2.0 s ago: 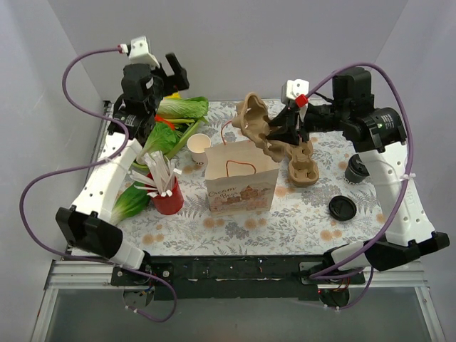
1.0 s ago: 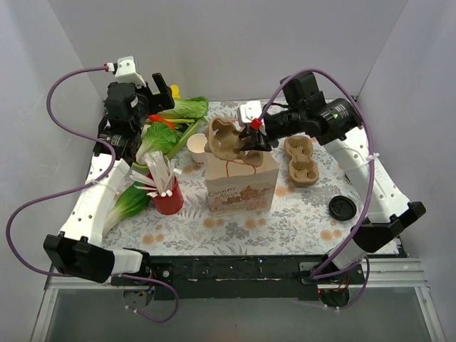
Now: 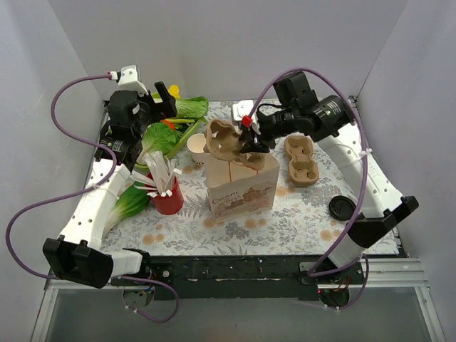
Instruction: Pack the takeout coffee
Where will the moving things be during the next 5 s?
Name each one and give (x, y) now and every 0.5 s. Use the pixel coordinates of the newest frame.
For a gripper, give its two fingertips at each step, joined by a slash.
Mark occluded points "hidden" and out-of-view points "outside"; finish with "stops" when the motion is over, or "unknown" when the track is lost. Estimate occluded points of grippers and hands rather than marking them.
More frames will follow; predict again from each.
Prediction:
brown pulp cup carrier: (234, 145) (234, 145) (234, 147) (233, 140) (238, 157) (248, 175) (257, 182) (262, 185) (267, 187) (271, 189) (273, 191)
paper bag with orange handles: (242, 182) (242, 182) (243, 182) (242, 182) (243, 182) (251, 186) (258, 189) (264, 192) (269, 195) (273, 197) (276, 199)
robot's left gripper: (146, 103)/(173, 97) (148, 105)/(175, 99) (148, 106)/(174, 101) (148, 107)/(175, 102) (148, 109)/(175, 103) (149, 110)/(175, 104) (155, 111)/(178, 106) (154, 103)/(177, 98) (180, 110)/(198, 112) (221, 131)/(233, 142) (232, 134)/(242, 149)
robot's right gripper: (240, 150)/(239, 140) (240, 149)/(239, 139) (239, 151)/(238, 141) (238, 143)/(238, 134) (244, 159)/(244, 150) (252, 179)/(250, 170) (263, 185)/(261, 176) (275, 193)/(274, 184) (273, 187)/(272, 178) (276, 189)/(275, 179) (278, 191)/(277, 182)

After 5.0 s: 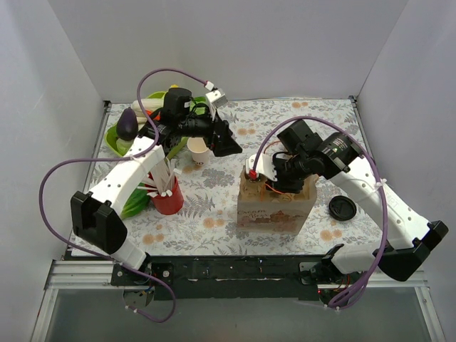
brown pulp cup carrier: (273, 191) (274, 201) (273, 199) (275, 211) (275, 206) (277, 207) hidden hidden hidden hidden (242, 172)
paper bag with orange handles: (276, 199) (276, 204) (276, 203) (276, 207) (278, 203) (283, 204) (286, 206) (286, 207) (280, 205) (269, 197) (250, 178)
robot's left gripper: (233, 134)/(242, 150) (242, 138)/(249, 156) (243, 140)/(250, 159) (242, 139)/(250, 158) (237, 141)/(246, 162) (234, 140)/(244, 161) (233, 142)/(243, 163) (231, 142)/(242, 163) (231, 142)/(241, 163) (230, 140)/(241, 162) (230, 124)/(245, 142)
robot's right gripper: (278, 191)/(277, 182) (278, 204)/(277, 194) (276, 199)/(275, 190) (277, 213)/(276, 204) (281, 209)/(279, 200) (284, 211)/(282, 202) (290, 218)/(288, 210) (294, 223)/(294, 223) (293, 228)/(289, 210) (273, 205)/(271, 180) (259, 182)/(261, 154)

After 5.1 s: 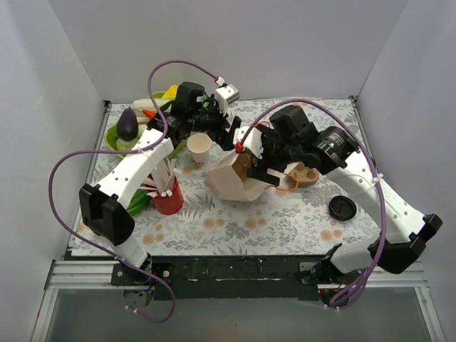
brown pulp cup carrier: (242, 172) (262, 183) (266, 187) (265, 188) stops
paper bag with orange handles: (245, 173) (260, 184) (262, 186) (261, 185) (262, 184) stops
robot's left gripper: (230, 127)/(245, 143) (226, 130)/(242, 145) (223, 134)/(237, 151) (227, 133)/(240, 152) (234, 128)/(246, 145) (232, 121)/(244, 139) (241, 116)/(251, 133) (240, 112)/(253, 129) (245, 115)/(254, 133) (242, 112)/(255, 129) (243, 110)/(254, 129)
robot's right gripper: (258, 176)/(263, 147) (254, 171)/(261, 144) (253, 184)/(259, 159) (270, 183)/(269, 159) (270, 180)/(268, 157) (274, 176)/(272, 153) (273, 172)/(272, 149) stops

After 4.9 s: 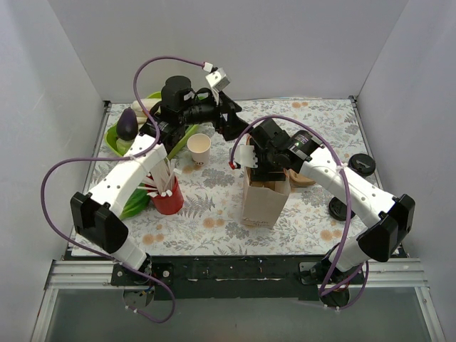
robot's left gripper: (242, 110)/(254, 128) (244, 118)/(255, 136) (236, 110)/(252, 127) (237, 112)/(253, 128) (232, 101)/(248, 120) (220, 126)/(235, 147) (221, 133)/(236, 153) (228, 128)/(241, 148) (240, 140)/(253, 153) (228, 134)/(244, 149) (235, 141)/(249, 149)
robot's right gripper: (274, 172)/(273, 149) (274, 172)/(273, 149) (276, 166)/(276, 142) (261, 148)/(267, 122) (269, 123)/(277, 103) (270, 135)/(277, 118) (276, 136)/(276, 135) (287, 146)/(287, 146) (287, 142)/(287, 142) (295, 140)/(295, 140) (293, 142)/(293, 142)

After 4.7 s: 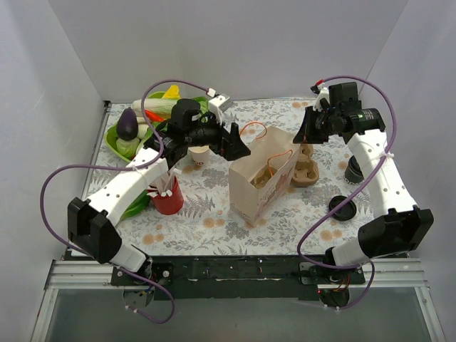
brown pulp cup carrier: (259, 187) (258, 187) hidden (242, 166) (242, 169) (244, 174) (245, 176) hidden hidden hidden hidden
paper bag with orange handles: (262, 175) (261, 175) (258, 177) (247, 165) (246, 164) (249, 177) (250, 183) (246, 170) (241, 154) stops
robot's left gripper: (235, 140)/(251, 152) (241, 140)/(250, 149) (249, 143)/(249, 144) (245, 136)/(245, 137) (249, 144)/(250, 145) (241, 138)/(248, 158) (234, 143)/(241, 168) (239, 138)/(246, 155) (231, 117)/(244, 134) (223, 102)/(239, 120) (219, 103)/(236, 121)
robot's right gripper: (295, 140)/(295, 140) (285, 146)/(299, 146) (287, 131)/(309, 122) (289, 132)/(308, 120) (274, 158)/(288, 138) (272, 176)/(285, 157) (275, 190)/(287, 169) (267, 163)/(282, 143) (277, 132)/(296, 115) (338, 133)/(365, 128) (355, 158)/(382, 156)

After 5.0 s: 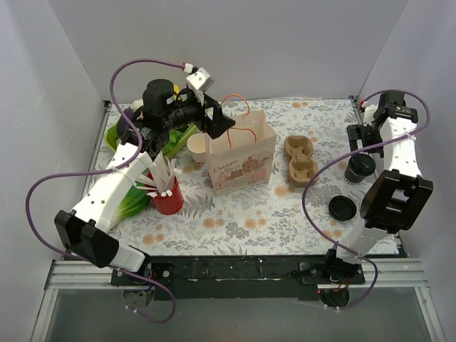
black lidded coffee cup: (359, 168) (359, 168) (360, 168) (360, 168) (361, 168) (364, 169) (362, 166) (320, 181) (307, 195) (308, 207) (308, 207)
robot's right gripper: (355, 159)/(382, 156) (353, 162)/(378, 159) (353, 162)/(371, 160) (352, 162)/(372, 160) (355, 160)/(379, 157) (357, 162)/(381, 161) (357, 160)/(378, 159) (321, 174)/(334, 160) (306, 200)/(305, 179) (309, 212)/(305, 192) (305, 211)/(301, 188)

